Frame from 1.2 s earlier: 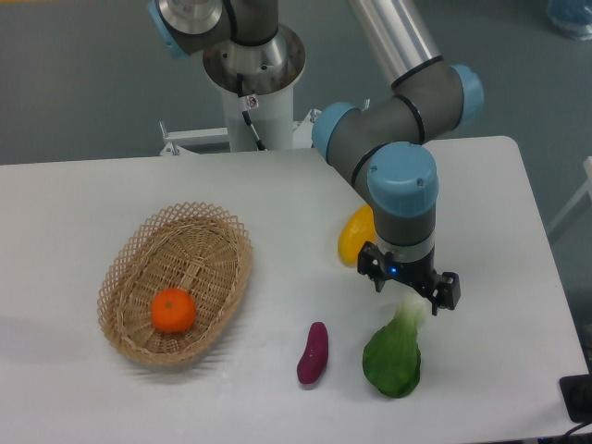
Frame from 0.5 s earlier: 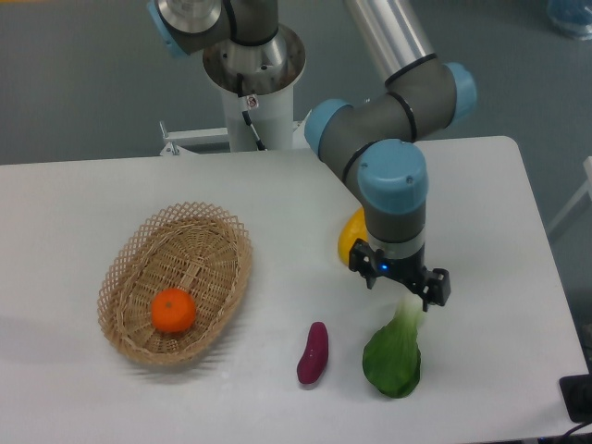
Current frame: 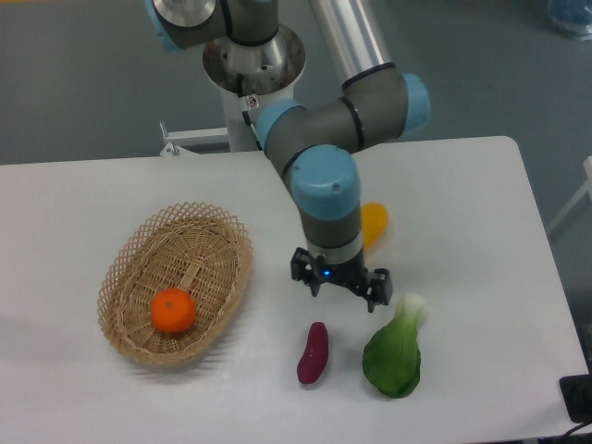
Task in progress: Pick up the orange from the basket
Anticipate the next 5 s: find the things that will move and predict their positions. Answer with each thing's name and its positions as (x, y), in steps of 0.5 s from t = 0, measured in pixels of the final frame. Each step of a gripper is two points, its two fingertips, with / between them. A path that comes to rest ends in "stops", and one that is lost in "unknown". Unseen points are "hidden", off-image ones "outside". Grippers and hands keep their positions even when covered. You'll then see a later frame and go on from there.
orange: (173, 311) (173, 311) (173, 311) (173, 311) (173, 311) (173, 311) (171, 311) (170, 312) (207, 312) (264, 312) (316, 309)
gripper: (369, 305)/(318, 290) (318, 315)/(265, 305) (252, 315)/(199, 306) (203, 305)/(153, 293) (197, 303)/(149, 291) (193, 311)/(146, 299) (192, 316)/(144, 305) (178, 316)/(155, 311) (198, 313)/(173, 309) (266, 317)/(239, 313) (339, 312)/(311, 308)

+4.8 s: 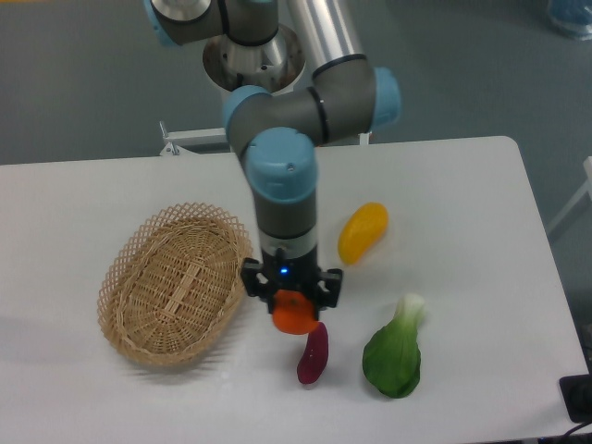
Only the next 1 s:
orange: (295, 312) (343, 307) (380, 304)
gripper: (312, 314)/(284, 310) (369, 307)/(342, 302) (391, 307)/(366, 298)

